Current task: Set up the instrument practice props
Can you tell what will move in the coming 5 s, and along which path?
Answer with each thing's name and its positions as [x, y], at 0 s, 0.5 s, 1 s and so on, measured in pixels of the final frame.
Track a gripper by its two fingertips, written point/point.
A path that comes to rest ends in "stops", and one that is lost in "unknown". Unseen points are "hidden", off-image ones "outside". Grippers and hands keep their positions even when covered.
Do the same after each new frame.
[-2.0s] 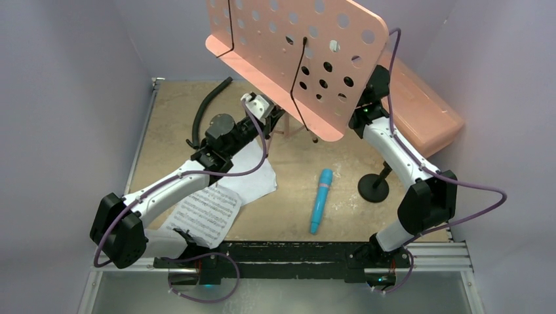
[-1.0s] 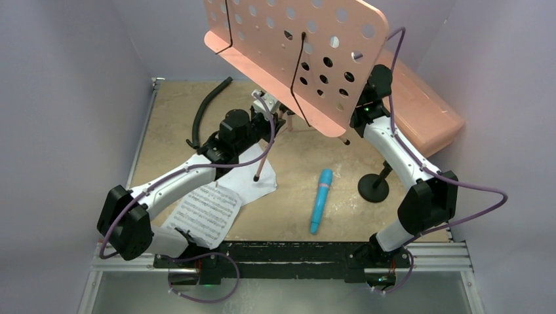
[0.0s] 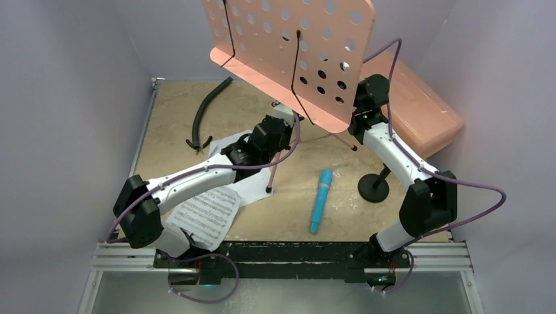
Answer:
pink music stand: [291, 68] [293, 68] [295, 65] [296, 63] [301, 64] [312, 67] [321, 72] [326, 75] [326, 75] [323, 73] [312, 68]
robot's left gripper: [288, 127]/[289, 127] [288, 127]/[289, 127] [293, 126]/[294, 127] [291, 126]/[292, 126] [290, 126]/[292, 126] [293, 127]/[294, 127] [283, 130]/[299, 135] [276, 130]/[291, 135] [290, 131]/[301, 138] [297, 136]/[298, 137] [293, 132]/[295, 133]
robot's right gripper: [284, 82]/[285, 79] [284, 84]/[285, 80] [288, 83]/[288, 80] [287, 82]/[288, 79] [290, 85]/[292, 81] [297, 92]/[308, 75] [298, 102]/[314, 81] [303, 119]/[320, 99] [308, 125]/[320, 113] [310, 122]/[316, 117] [304, 115]/[309, 111]

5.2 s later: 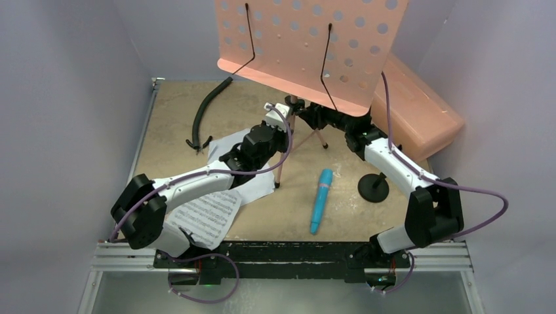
pink music stand: [308, 66] [297, 57] [297, 55] [303, 58] [304, 58] [303, 57] [302, 56] [300, 55] stops
robot's left gripper: [291, 130]/[293, 131] [291, 122]/[293, 122] [292, 120]/[294, 120] [292, 122]/[302, 124] [290, 124]/[299, 125] [292, 121]/[294, 121] [293, 114]/[295, 114] [293, 113]/[295, 113] [293, 117]/[295, 117] [289, 121]/[299, 121] [271, 129]/[294, 132]
robot's right gripper: [301, 112]/[306, 108] [296, 102]/[302, 98] [298, 101]/[310, 93] [312, 108]/[332, 100] [311, 132]/[329, 123] [307, 138]/[322, 131] [305, 135]/[320, 128] [305, 134]/[320, 127] [307, 135]/[321, 126] [309, 143]/[323, 133] [309, 148]/[323, 136]

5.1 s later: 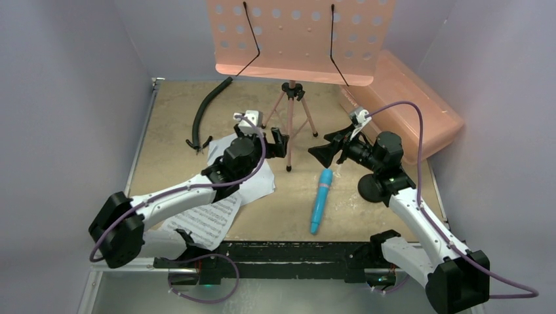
printed sheet music page: [198, 218] [198, 218] [198, 218] [198, 218] [200, 216] [202, 215] [214, 202] [232, 181] [248, 169] [268, 162] [283, 155]
robot's left gripper: [264, 133]/[287, 135] [237, 159]/[261, 157] [226, 178]/[249, 167] [228, 193]/[246, 180] [232, 201]/[243, 194] [239, 193]/[239, 193] [248, 175]/[248, 175] [249, 150]/[249, 150] [272, 142]/[272, 142] [282, 134]/[282, 134] [290, 123]/[290, 123]
robot's right gripper: [309, 149]/[323, 136] [310, 151]/[324, 137] [310, 155]/[324, 138] [310, 158]/[325, 140] [311, 158]/[326, 140] [312, 157]/[327, 139] [312, 156]/[327, 138] [316, 137]/[335, 128] [317, 135]/[335, 128] [316, 154]/[332, 139] [310, 154]/[324, 135]

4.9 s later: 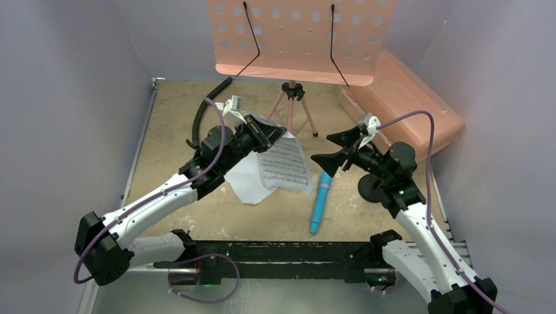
printed sheet music page: [280, 156] [292, 152] [294, 155] [296, 160] [296, 166] [301, 167] [305, 172] [307, 173] [308, 170] [295, 148] [291, 140]
robot's left gripper: [285, 129]/[285, 129] [294, 126]/[294, 126] [299, 129]/[299, 129] [277, 131]/[287, 123] [233, 124]/[246, 118] [251, 116]/[273, 136] [282, 137]/[289, 165] [286, 136]/[292, 163] [269, 135]/[285, 159] [258, 139]/[276, 157] [268, 138]/[281, 156]
robot's right gripper: [312, 156]/[326, 137] [302, 152]/[314, 135] [301, 138]/[304, 133] [306, 141]/[306, 141] [310, 147]/[310, 147] [308, 149]/[308, 149] [308, 152]/[308, 152] [309, 154]/[309, 154] [312, 152]/[312, 152] [318, 133]/[318, 133] [320, 125]/[320, 125]

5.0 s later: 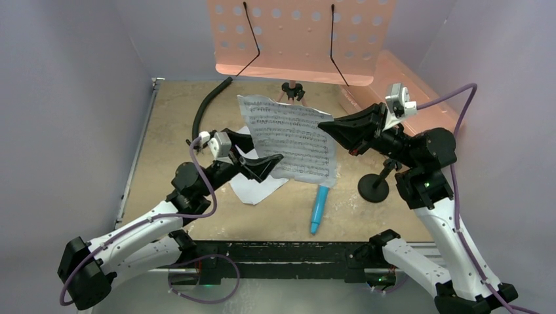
printed sheet music page: [291, 140] [288, 143] [284, 141] [274, 151] [276, 152] [277, 136] [268, 97] [265, 71] [267, 53] [271, 43] [272, 36]
robot's left gripper: [270, 137]/[281, 154] [280, 135]/[285, 146] [282, 140]/[282, 140] [271, 153]/[271, 153] [276, 156]/[276, 156] [273, 139]/[273, 139] [268, 103]/[268, 103] [261, 71]/[261, 71] [263, 55]/[263, 55] [267, 42]/[267, 42] [269, 36]/[269, 36]
robot's right gripper: [320, 124]/[320, 124] [320, 124]/[320, 124] [317, 121]/[319, 116] [317, 114]/[333, 92] [328, 76]/[349, 65] [329, 61]/[346, 57] [336, 47]/[347, 46] [334, 45]/[343, 45] [329, 43]/[341, 43] [331, 37]/[336, 37] [330, 34]/[334, 34]

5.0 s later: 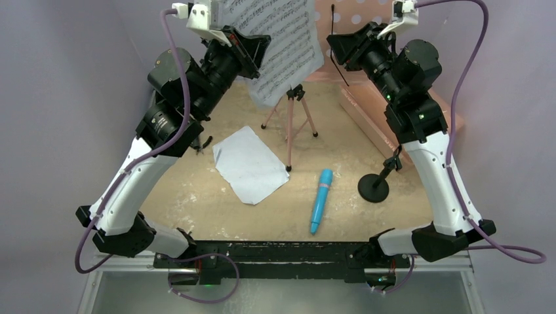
printed sheet music page: [272, 36] [279, 32] [277, 27] [286, 28] [296, 28] [306, 30] [315, 31] [317, 33] [317, 33] [320, 35] [324, 36]
robot's left gripper: [269, 36]/[269, 36] [272, 32]/[272, 32] [271, 27]/[271, 27] [274, 26]/[274, 26] [284, 25]/[284, 25] [296, 24]/[296, 24] [304, 27]/[304, 27] [289, 20]/[304, 26] [272, 13]/[279, 15] [285, 18]/[285, 18] [294, 18]/[294, 18]
robot's right gripper: [330, 34]/[334, 34] [328, 34]/[329, 35] [327, 36]/[327, 36] [327, 40]/[327, 40] stops

